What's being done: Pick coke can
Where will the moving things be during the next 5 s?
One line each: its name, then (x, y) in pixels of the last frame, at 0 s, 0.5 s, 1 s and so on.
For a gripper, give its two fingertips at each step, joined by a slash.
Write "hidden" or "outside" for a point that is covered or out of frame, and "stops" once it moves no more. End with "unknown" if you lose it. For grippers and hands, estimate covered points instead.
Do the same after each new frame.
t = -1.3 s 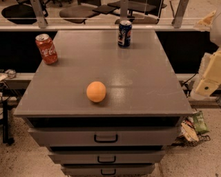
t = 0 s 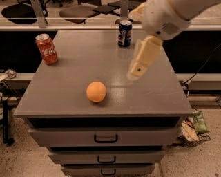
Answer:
red coke can: (47, 49) (47, 49) (47, 49) (47, 49) (47, 49) (47, 49) (47, 49) (47, 49) (47, 49) (51, 46) (56, 42)
robot gripper: (132, 77)/(130, 16) (88, 73)/(87, 13) (70, 72)/(71, 12) (62, 73)/(68, 16) (49, 75)/(63, 27) (39, 74)/(57, 34) (35, 73)/(57, 38) (36, 69)/(58, 40) (40, 59)/(54, 44) (45, 54)/(57, 42) (51, 49)/(62, 38)

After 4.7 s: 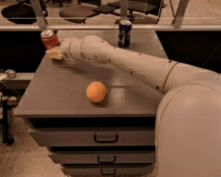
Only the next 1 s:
red coke can: (52, 45) (58, 39) (65, 32)
robot gripper: (47, 52)/(58, 41) (53, 47)/(64, 36) (60, 41)/(71, 30)

